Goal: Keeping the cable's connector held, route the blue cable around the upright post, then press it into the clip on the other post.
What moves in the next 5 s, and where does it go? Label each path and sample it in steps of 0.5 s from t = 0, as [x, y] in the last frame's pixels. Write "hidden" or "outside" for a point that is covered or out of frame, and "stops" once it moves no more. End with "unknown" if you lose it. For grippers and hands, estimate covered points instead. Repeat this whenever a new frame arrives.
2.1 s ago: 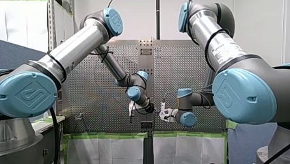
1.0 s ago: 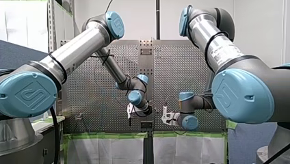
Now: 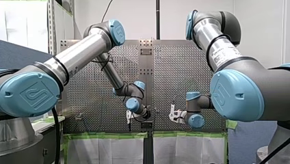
robot's left gripper: [150, 115] [148, 115] [150, 115] [151, 117] [151, 115] [152, 113] [152, 114] [150, 113] [148, 111] stops
robot's right gripper: [181, 114] [184, 116] [189, 117] [190, 118] [190, 118] [191, 117] [192, 115] [192, 118] [192, 115] [192, 112] [192, 112]

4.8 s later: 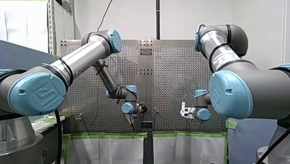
robot's left gripper: [146, 109] [147, 110] [146, 114] [149, 113] [151, 112] [151, 114] [152, 113] [153, 113] [154, 112] stops

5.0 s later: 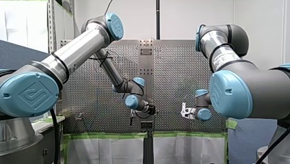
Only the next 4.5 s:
robot's left gripper: [156, 111] [156, 109] [152, 104] [145, 102] [139, 99] [133, 97] [131, 87] stops

